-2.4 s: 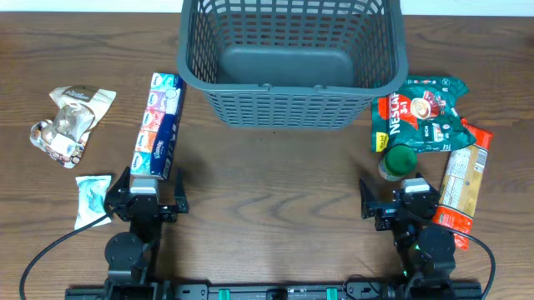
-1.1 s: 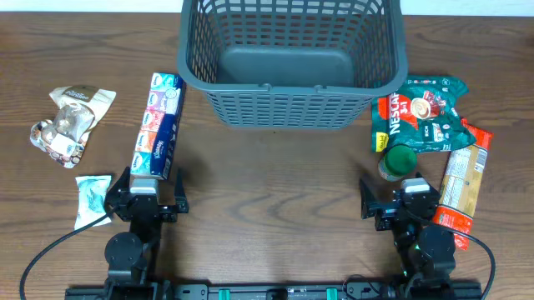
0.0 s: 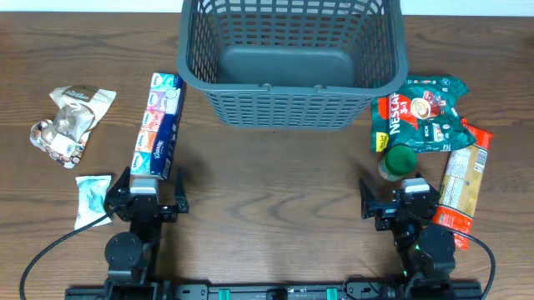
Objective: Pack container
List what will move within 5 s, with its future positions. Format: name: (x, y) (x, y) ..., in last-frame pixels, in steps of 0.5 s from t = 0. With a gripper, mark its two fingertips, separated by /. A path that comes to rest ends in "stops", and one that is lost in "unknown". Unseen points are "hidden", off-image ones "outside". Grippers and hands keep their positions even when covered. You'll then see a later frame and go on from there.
small jar with green lid: (397, 163) (397, 163) (397, 163) (397, 163) (397, 163) (397, 163) (397, 163) (397, 163) (396, 163) (394, 164) (404, 146)
robot's left gripper: (130, 168)/(177, 169) (130, 168)/(177, 169) (127, 164)/(173, 162) (129, 152)/(177, 149) (122, 147)/(173, 146) (125, 153)/(175, 152) (124, 149)/(174, 147) stops
robot's right gripper: (368, 180)/(412, 176) (368, 180)/(412, 176) (359, 180)/(399, 176) (368, 179)/(413, 176) (394, 160)/(447, 163) (390, 130)/(435, 139) (392, 121)/(435, 130) (380, 143)/(419, 151) (377, 156)/(412, 164) (385, 157)/(403, 161) (399, 136)/(418, 141)

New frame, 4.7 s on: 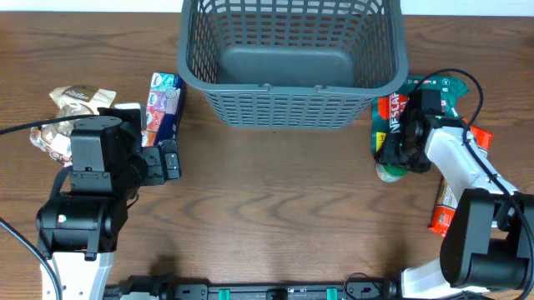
small jar with green lid: (393, 164) (425, 135) (420, 77) (361, 17) hidden hidden hidden hidden (314, 88) stops
robot's right gripper: (386, 160)/(404, 164) (431, 117)/(451, 126) (471, 42)/(497, 49) (345, 18)/(368, 5) (308, 73)/(323, 63) (308, 89)/(323, 80) (306, 91)/(325, 79) (300, 88)/(330, 69) outside (481, 55)/(527, 69) (422, 107)/(454, 114)

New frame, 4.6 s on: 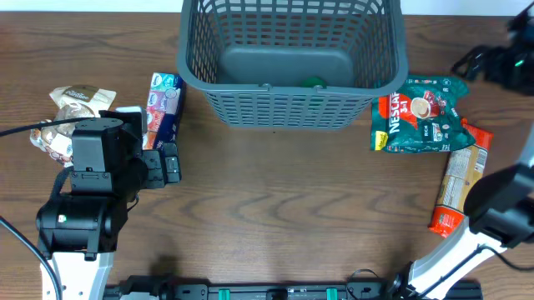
green Nescafe coffee bag: (420, 114) (416, 115) (413, 117) (450, 82) (494, 43) (421, 38) (312, 45) (294, 51) (298, 55) stops
robot's right gripper: (458, 72)/(498, 83) (415, 111)/(446, 117) (415, 114)/(427, 117) (427, 113)/(428, 113) outside outside (306, 34)/(306, 33) (298, 48)/(300, 45) (294, 53)/(322, 21) outside (532, 99)/outside

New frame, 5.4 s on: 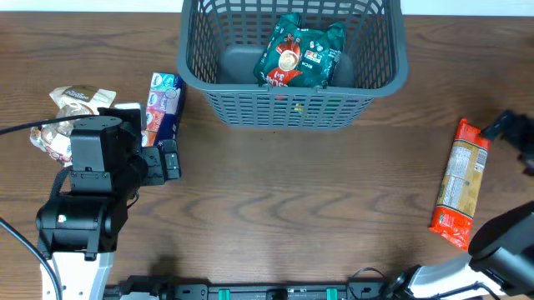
long orange pasta packet: (461, 183) (461, 183) (461, 183) (461, 178) (471, 110) (428, 67) (338, 63) (283, 73) (282, 100) stops
robot's left gripper: (124, 146)/(174, 144) (124, 146)/(174, 144) (124, 146)/(174, 144) (124, 146)/(174, 144) (124, 146)/(174, 144) (124, 146)/(174, 144) (124, 146)/(173, 144) (124, 146)/(174, 144) (124, 146)/(174, 144) (121, 147)/(171, 145) (105, 105)/(161, 103)
robot's right gripper: (485, 141)/(523, 169) (453, 162)/(487, 185) (446, 169)/(479, 190) (461, 173)/(463, 175) (460, 119)/(461, 119) outside (302, 34)/(302, 33) (283, 76)/(286, 69) (282, 77)/(285, 64) outside (509, 24)/outside

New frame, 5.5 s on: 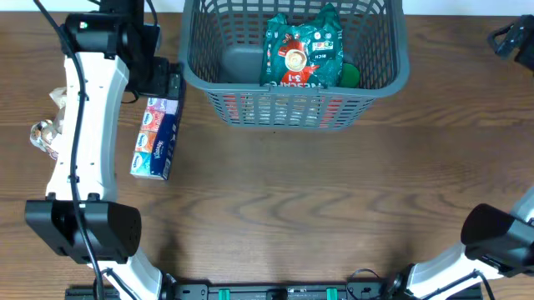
blue Kleenex tissue multipack: (158, 126) (158, 126) (158, 126) (158, 126) (159, 126) (150, 106) (128, 60) (176, 24) (282, 21) (289, 52) (284, 73)
robot's left gripper: (126, 84)/(173, 90) (132, 96)/(174, 101) (144, 109)/(182, 115) (140, 120)/(177, 124) (153, 133)/(176, 135) (150, 110)/(161, 110) (111, 59)/(127, 60) outside (282, 10)/(288, 22) (272, 37)/(279, 57) (265, 30)/(280, 69)
robot's right gripper: (498, 41)/outside (498, 42)/outside (497, 44)/outside (497, 47)/outside (498, 48)/outside (497, 48)/outside (497, 49)/outside (495, 52)/outside stops

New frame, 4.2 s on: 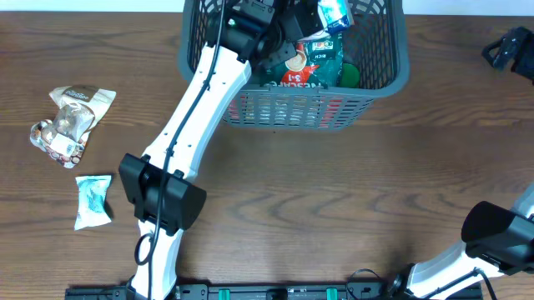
blue Kleenex tissue multipack: (294, 32) (285, 65) (283, 79) (280, 92) (279, 97) stops
beige snack pouch with clear window: (73, 124) (73, 124) (73, 124) (73, 124) (73, 124) (73, 124) (73, 124) (73, 124) (74, 125) (76, 125) (83, 117)
robot's left gripper: (279, 28)/(284, 39) (267, 32)/(281, 69) (264, 25)/(279, 66) outside/(204, 8) outside/(39, 51) (8, 89)/(57, 86) (43, 106)/(82, 111) (42, 114)/(80, 120) (61, 125)/(96, 130) (70, 127)/(88, 129) (83, 116)/(91, 116)
robot's right gripper: (494, 54)/outside (494, 55)/outside (493, 55)/outside (493, 56)/outside (493, 56)/outside (493, 55)/outside (500, 47)/outside (504, 47)/outside stops

